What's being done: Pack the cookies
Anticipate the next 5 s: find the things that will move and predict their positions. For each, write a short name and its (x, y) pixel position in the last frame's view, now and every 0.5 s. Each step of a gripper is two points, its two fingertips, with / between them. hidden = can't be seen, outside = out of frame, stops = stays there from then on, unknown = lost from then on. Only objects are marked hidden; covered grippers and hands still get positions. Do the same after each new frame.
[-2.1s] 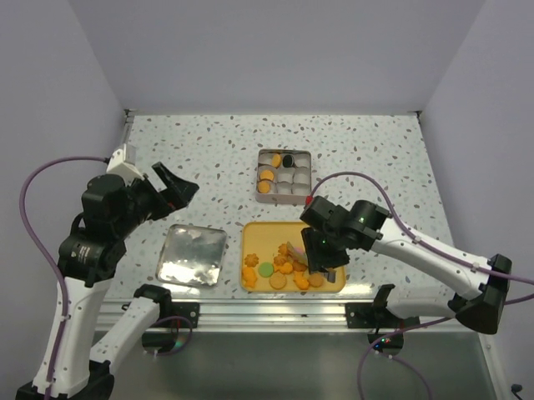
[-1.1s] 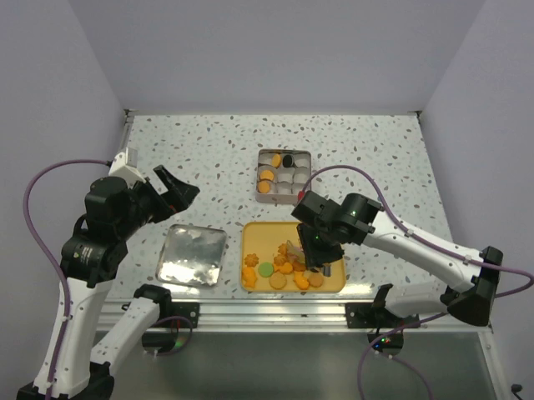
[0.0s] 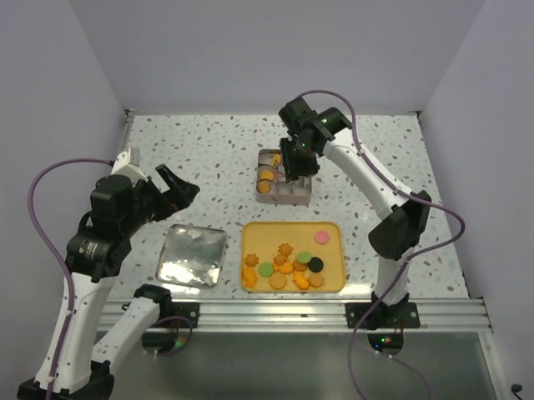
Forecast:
metal tongs: (289, 177) (288, 174) (288, 171) (298, 177) (314, 189) (331, 236) (324, 249) (322, 257) (320, 259) (318, 260) (317, 264)
robot's left gripper: (172, 199)/(198, 187) (188, 214)/(213, 205) (185, 211)/(211, 203) (183, 209)/(210, 201) (179, 208)/(205, 199) (169, 204)/(197, 191) (166, 215)/(193, 203) (170, 217)/(198, 208) (173, 220)/(201, 210) stops
robot's right gripper: (289, 181)/(299, 179) (287, 179)/(297, 178) (285, 177)/(301, 175) (288, 177)/(304, 175) (313, 197)/(325, 196) (331, 243)/(342, 242) (326, 257)/(339, 256) (323, 268)/(336, 267) (320, 267)/(334, 266) (318, 268)/(332, 267) (318, 274)/(332, 272)

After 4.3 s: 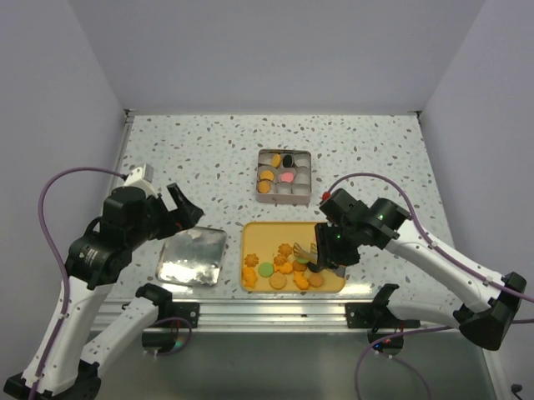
metal tongs: (319, 259) (318, 263) (315, 267) (311, 263) (305, 255) (296, 222) (292, 195) (288, 189) stops
green round cookie: (304, 258) (304, 258) (303, 258) (299, 254) (294, 247) (284, 213) (282, 189) (279, 186) stops
robot's left gripper: (174, 220)/(202, 211) (174, 222)/(202, 213) (173, 222)/(202, 213) (172, 221)/(201, 213) (172, 220)/(201, 213) (167, 214)/(197, 206) (165, 213)/(195, 202) (163, 213)/(193, 201) (165, 209)/(195, 198) stops
robot's right gripper: (319, 268)/(333, 267) (317, 271)/(332, 269) (316, 275)/(330, 272) (313, 279)/(327, 276) (311, 270)/(323, 267) (293, 217)/(305, 215) (290, 197)/(301, 194) (286, 195)/(298, 192) (285, 196)/(300, 192) (286, 195)/(301, 191) (283, 198)/(298, 194)

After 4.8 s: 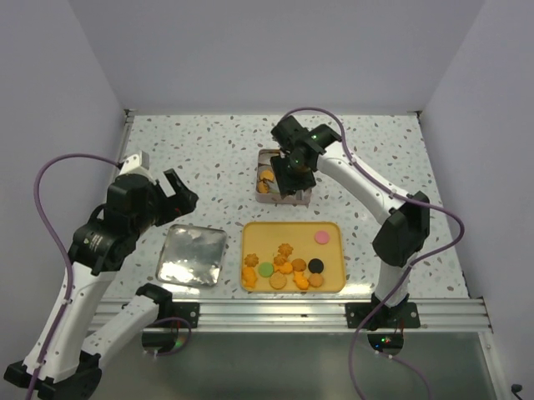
metal tongs: (285, 188) (286, 187) (288, 187) (290, 186) (291, 186) (300, 192) (309, 227) (305, 252) (299, 255) (295, 258) (294, 259)
robot's left gripper: (167, 207)/(196, 196) (166, 207)/(195, 196) (167, 207)/(196, 196) (168, 208)/(197, 197) (168, 208)/(197, 197) (168, 209)/(197, 198) (170, 213)/(199, 203) (169, 216)/(197, 206) (164, 223)/(192, 212) (161, 226)/(190, 215) (156, 231)/(185, 220)
robot's right gripper: (284, 196)/(299, 192) (284, 198)/(296, 195) (288, 197)/(299, 194) (292, 194)/(304, 191) (292, 193)/(306, 189) (300, 192)/(315, 189) (310, 246)/(325, 241) (307, 260)/(321, 256) (298, 264)/(312, 259) (295, 269)/(309, 262) (293, 270)/(306, 263)

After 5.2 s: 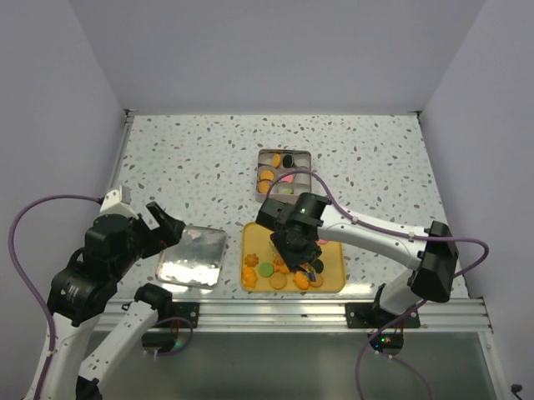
metal tongs: (294, 260) (294, 259) (276, 224) (291, 163) (303, 160) (305, 158) (305, 155) (316, 167) (308, 242) (302, 259) (297, 263)
orange flower-shaped cookie: (279, 247) (279, 246) (261, 210) (282, 152) (296, 160) (302, 161) stops
robot's left gripper: (155, 234)/(183, 223) (154, 235)/(182, 224) (154, 235)/(182, 223) (149, 230)/(178, 219) (149, 227)/(180, 217) (153, 221)/(185, 212) (157, 219)/(189, 211) (160, 218)/(191, 209) (164, 219)/(194, 210) (164, 222)/(193, 212) (163, 225)/(192, 214)
robot's right gripper: (295, 270)/(307, 263) (296, 269)/(306, 263) (279, 230)/(290, 225) (292, 168)/(303, 167) (303, 168)/(313, 166) (304, 161)/(317, 160) (304, 160)/(319, 159) (316, 176)/(331, 174) (310, 256)/(324, 251) (304, 269)/(318, 264) (298, 273)/(311, 268)

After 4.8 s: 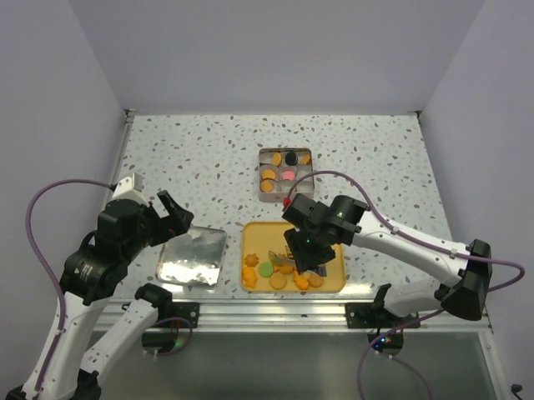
metal tongs: (297, 262) (296, 264) (289, 243) (297, 183) (311, 164) (313, 164) (312, 162) (306, 181) (286, 237) (272, 262) (268, 266)
orange flower-shaped cookie: (279, 260) (281, 258) (277, 234) (289, 173) (304, 157) (304, 168) (306, 173) hidden (307, 174) stops
robot's right gripper: (300, 271)/(313, 266) (299, 274)/(310, 269) (293, 256)/(302, 252) (297, 177)/(307, 176) (314, 169)/(324, 168) (313, 173)/(324, 171) (312, 170)/(324, 169) (310, 180)/(323, 178) (287, 257)/(298, 251) (275, 270)/(286, 264) (268, 273)/(279, 265)

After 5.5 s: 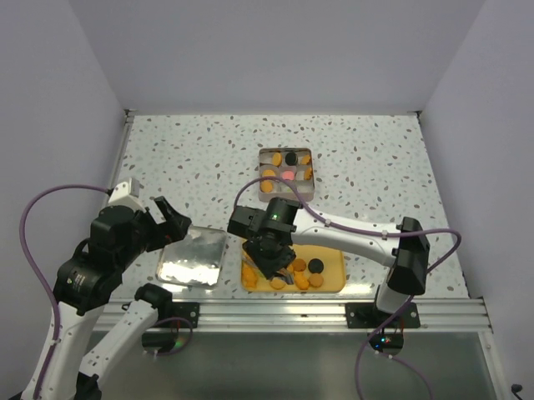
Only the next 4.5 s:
metal tongs: (267, 267) (264, 253) (277, 209) (304, 171) (309, 183) (313, 181) (336, 176) (350, 187) (353, 206) (354, 213)
orange flower-shaped cookie: (251, 258) (249, 246) (264, 200) (294, 162) (299, 177) (301, 183) stops
robot's left gripper: (160, 228)/(189, 219) (159, 228)/(188, 218) (160, 227)/(189, 218) (160, 226)/(190, 217) (161, 224)/(191, 215) (162, 221)/(192, 213) (168, 219)/(197, 211) (172, 215)/(201, 208) (167, 219)/(196, 211) (167, 221)/(196, 212)
robot's right gripper: (271, 276)/(282, 268) (267, 263)/(276, 256) (279, 214)/(289, 209) (304, 177)/(314, 174) (311, 193)/(323, 190) (310, 188)/(325, 185) (321, 179)/(337, 177) (356, 197)/(371, 199) (351, 214)/(367, 216) (346, 222)/(368, 225)

